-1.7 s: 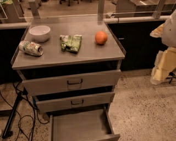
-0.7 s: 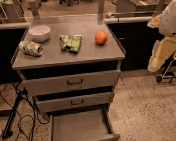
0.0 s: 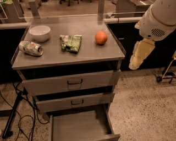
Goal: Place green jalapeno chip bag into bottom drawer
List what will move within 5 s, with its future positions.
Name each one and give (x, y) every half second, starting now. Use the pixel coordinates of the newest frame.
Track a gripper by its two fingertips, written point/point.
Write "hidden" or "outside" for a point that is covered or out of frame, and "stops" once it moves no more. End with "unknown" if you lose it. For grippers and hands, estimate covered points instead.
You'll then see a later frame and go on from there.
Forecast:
robot gripper: (133, 67)/(136, 27) (124, 63)/(130, 26) (119, 59)/(126, 23) (115, 54)/(121, 20) (112, 48)/(117, 16) (107, 46)/(110, 14) (105, 45)/(105, 12) (101, 43)/(99, 11) (97, 43)/(94, 12) (92, 42)/(90, 12) (91, 42)/(89, 12)

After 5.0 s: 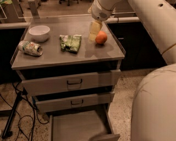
robot gripper: (91, 42)/(89, 12) (87, 43)/(85, 15) (85, 43)/(83, 16) (84, 43)/(82, 17) (83, 43)/(81, 17) (81, 42)/(80, 17) (79, 43)/(77, 18) (74, 45)/(73, 21) (71, 48)/(70, 25) (69, 50)/(69, 28) (67, 51)/(68, 31)

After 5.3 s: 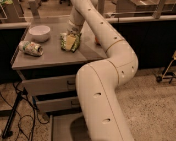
green jalapeno chip bag: (71, 42) (70, 41) (70, 38) (70, 34) (70, 34) (69, 33) (67, 39) (68, 41) (67, 44) (66, 58) (68, 60)
robot gripper: (67, 50)/(68, 34) (67, 46)/(68, 41) (68, 41)/(68, 38) (68, 38)/(68, 35) (67, 37)/(67, 34) (66, 36)/(67, 33) (64, 43)/(64, 39) (64, 44)/(65, 40) (63, 48)/(64, 44) (62, 61)/(63, 57) (64, 63)/(65, 59)

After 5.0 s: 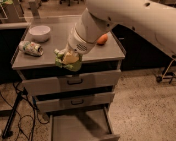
green jalapeno chip bag: (68, 60) (68, 75) (69, 86) (70, 94) (72, 102) (73, 108) (74, 113) (74, 114) (75, 116) (78, 119) (79, 120)
robot gripper: (64, 63)/(65, 59) (64, 79)/(65, 75) (64, 90)/(65, 86) (66, 97)/(67, 93) (68, 104)/(69, 100) (69, 110)/(70, 107) (70, 115)/(71, 112) (70, 116)/(71, 113) (71, 118)/(72, 115) (74, 120)/(75, 117) (75, 121)/(76, 119)

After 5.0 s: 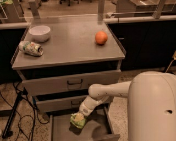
green jalapeno chip bag: (79, 120) (79, 122) (78, 124) (79, 125) (80, 127) (81, 128) (82, 129) (82, 130) (82, 130) (82, 131) (83, 131)
robot gripper: (75, 121)/(76, 119) (75, 123)/(76, 120) (75, 124)/(76, 122) (75, 125)/(76, 123) (77, 127)/(77, 124) (78, 128)/(79, 125) (78, 128)/(79, 126) (79, 129)/(80, 127) (79, 129)/(80, 127) (79, 130)/(80, 128) (79, 130)/(81, 129)

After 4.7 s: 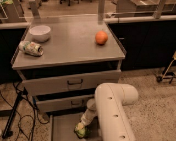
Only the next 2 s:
robot gripper: (78, 130)/(80, 128) (80, 130)/(81, 129) (80, 131)/(83, 129) (79, 132)/(84, 129) (78, 132)/(86, 129)

